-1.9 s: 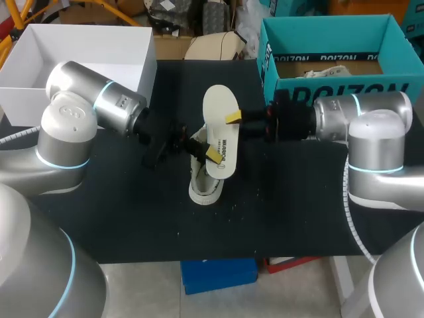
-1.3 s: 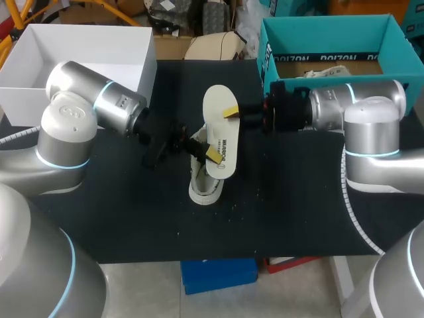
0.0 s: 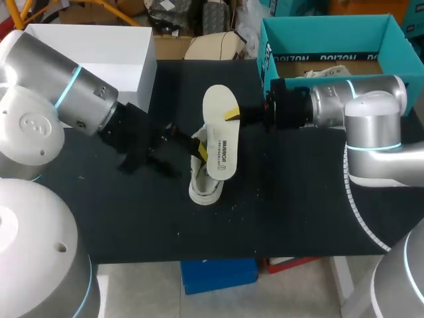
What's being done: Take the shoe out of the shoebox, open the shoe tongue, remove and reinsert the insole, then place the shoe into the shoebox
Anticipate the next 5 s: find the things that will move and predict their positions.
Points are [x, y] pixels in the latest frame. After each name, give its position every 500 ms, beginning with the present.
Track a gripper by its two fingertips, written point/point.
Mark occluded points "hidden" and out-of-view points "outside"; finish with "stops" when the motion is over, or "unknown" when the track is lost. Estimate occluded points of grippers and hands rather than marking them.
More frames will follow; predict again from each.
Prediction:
robot's left gripper: [206, 159]/[184, 176] [224, 151]/[191, 165] [239, 147]/[200, 157] [243, 152]/[204, 154] [246, 147]/[208, 146] [240, 122]/[202, 121] [231, 98]/[194, 98] [229, 79]/[193, 79] [230, 74]/[195, 74] [237, 92]/[201, 92] [239, 121]/[200, 123]

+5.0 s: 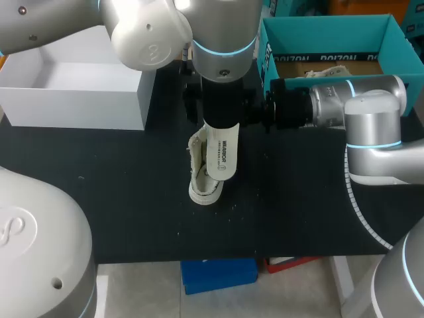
robot's left gripper: [239, 121]/[200, 123] [247, 144]/[207, 147] [240, 141]/[201, 149] [227, 140]/[194, 152] [202, 134]/[180, 150] [189, 137]/[186, 155] [199, 132]/[207, 145] [210, 133]/[212, 143] [221, 129]/[222, 136] [225, 132]/[225, 137] [226, 139]/[226, 140]

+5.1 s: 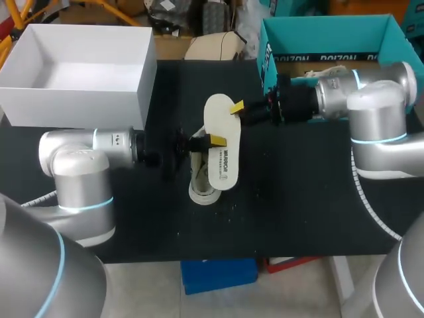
white insole: [223, 142] [206, 174] [197, 191] [188, 209] [188, 210] [185, 219] [185, 212] [185, 204] [185, 197] [193, 188] [200, 181]
robot's left gripper: [225, 143]/[225, 144] [210, 174]/[210, 176] [196, 201]/[195, 203] [191, 210]/[190, 211] [191, 210]/[190, 212] [189, 220]/[188, 221] [190, 217]/[188, 218] [184, 204]/[182, 205] [189, 199]/[188, 201] [195, 188]/[194, 189] [204, 182]/[202, 183]
robot's right gripper: [229, 112]/[232, 119] [241, 107]/[256, 120] [261, 123]/[281, 134] [277, 139]/[300, 149] [285, 149]/[308, 160] stops

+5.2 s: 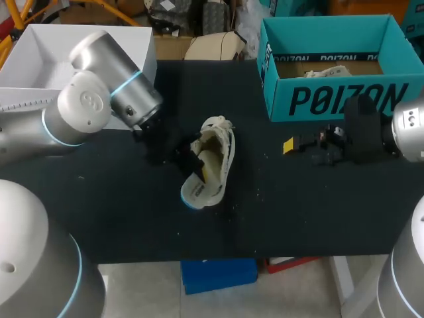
white insole: [203, 178] [206, 173] [207, 172] [207, 170] [208, 169] [209, 166] [211, 162] stops
robot's left gripper: [206, 181]/[205, 182] [209, 176]/[207, 177] [211, 174]/[210, 175] [218, 174]/[205, 181] [204, 191]/[199, 194] [201, 187]/[199, 188] [206, 176]/[204, 177] [209, 173]/[207, 174] [219, 175]/[206, 183] [207, 171]/[194, 179] [196, 178]/[194, 178]

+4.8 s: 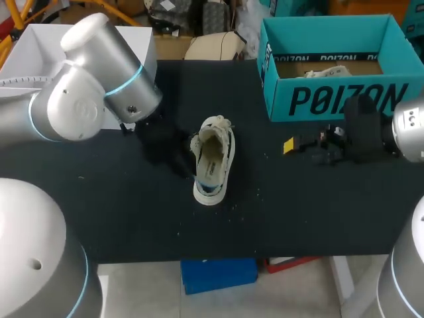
robot's left gripper: [197, 174]/[190, 177] [199, 177]/[196, 178] [202, 180]/[202, 180] [200, 172]/[199, 172] [207, 177]/[207, 177] [208, 185]/[208, 185] [214, 177]/[214, 177] [193, 141]/[193, 141] [187, 123]/[187, 123] [212, 142]/[212, 142] [206, 158]/[206, 158]

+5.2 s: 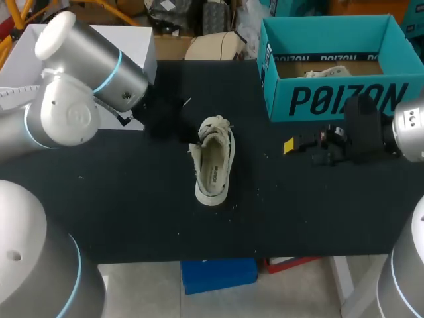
robot's left gripper: [201, 143]/[201, 143] [206, 126]/[206, 126] [220, 146]/[220, 146] [204, 146]/[204, 146] [182, 140]/[175, 148] [158, 136]/[139, 164] [145, 145]/[127, 176] [128, 142]/[117, 173] [123, 143]/[113, 175] stops

